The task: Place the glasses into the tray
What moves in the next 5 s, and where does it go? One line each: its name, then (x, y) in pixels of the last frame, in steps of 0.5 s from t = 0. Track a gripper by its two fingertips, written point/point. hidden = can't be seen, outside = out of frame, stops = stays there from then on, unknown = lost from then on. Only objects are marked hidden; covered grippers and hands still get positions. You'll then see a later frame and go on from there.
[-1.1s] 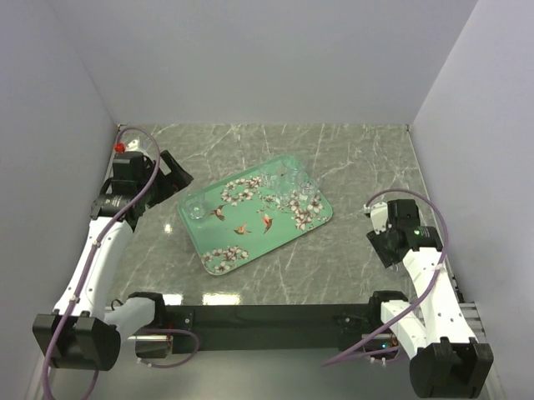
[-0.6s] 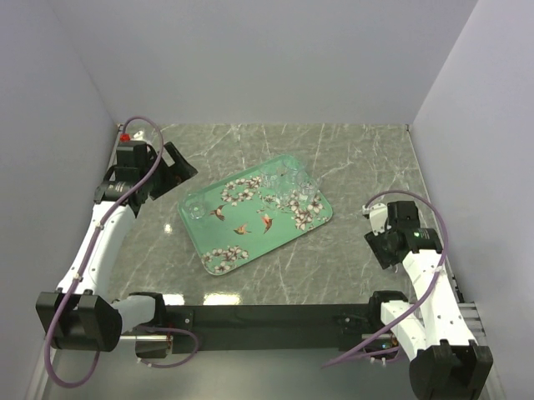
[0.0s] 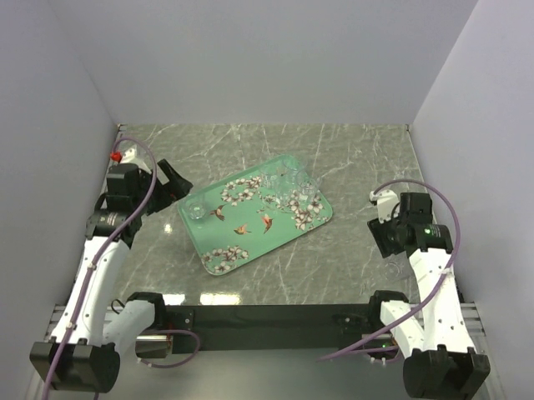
clear drinking glass: (399, 267) (399, 267) (399, 267) (387, 249) (344, 234) (306, 219) (300, 208) stops
robot's left gripper: (167, 197)/(191, 184) (164, 202)/(189, 189) (165, 205)/(189, 193) (161, 204)/(186, 192) (155, 208)/(181, 195) (154, 211)/(179, 197) (154, 214)/(178, 199) (154, 214)/(178, 199) (154, 212)/(178, 197) (148, 205)/(173, 190) (143, 199)/(171, 185)
robot's right gripper: (381, 248)/(395, 241) (378, 251)/(388, 246) (384, 264)/(388, 262) (381, 244)/(381, 244) (343, 234)/(343, 234) (311, 220)/(311, 220) (300, 212)/(300, 212) (299, 213)/(299, 213) (299, 217)/(301, 205) (328, 191)/(336, 175) (368, 177)/(393, 168)

